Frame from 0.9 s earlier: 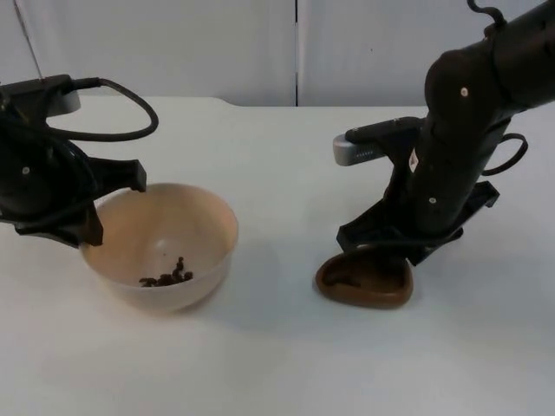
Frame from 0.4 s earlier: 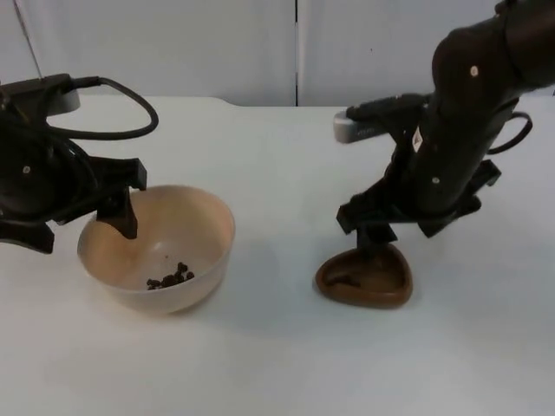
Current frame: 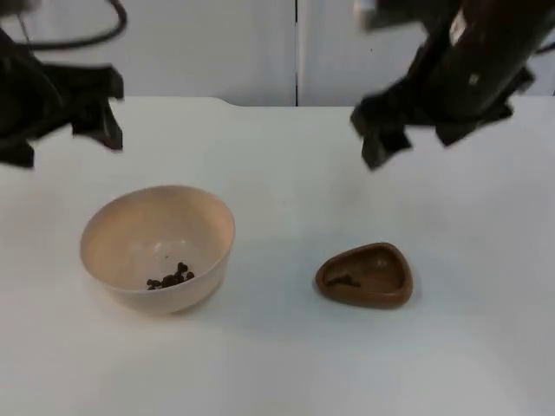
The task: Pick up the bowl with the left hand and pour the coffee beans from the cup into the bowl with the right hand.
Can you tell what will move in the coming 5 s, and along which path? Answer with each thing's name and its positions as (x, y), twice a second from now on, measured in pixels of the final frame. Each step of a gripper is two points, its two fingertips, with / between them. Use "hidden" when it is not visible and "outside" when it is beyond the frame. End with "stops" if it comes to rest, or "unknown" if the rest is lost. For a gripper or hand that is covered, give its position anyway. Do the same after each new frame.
robot's left gripper: (44, 170)/(111, 157) outside outside outside outside outside outside outside outside outside outside
robot's right gripper: (382, 172)/(435, 156) outside outside outside outside outside outside outside outside outside outside

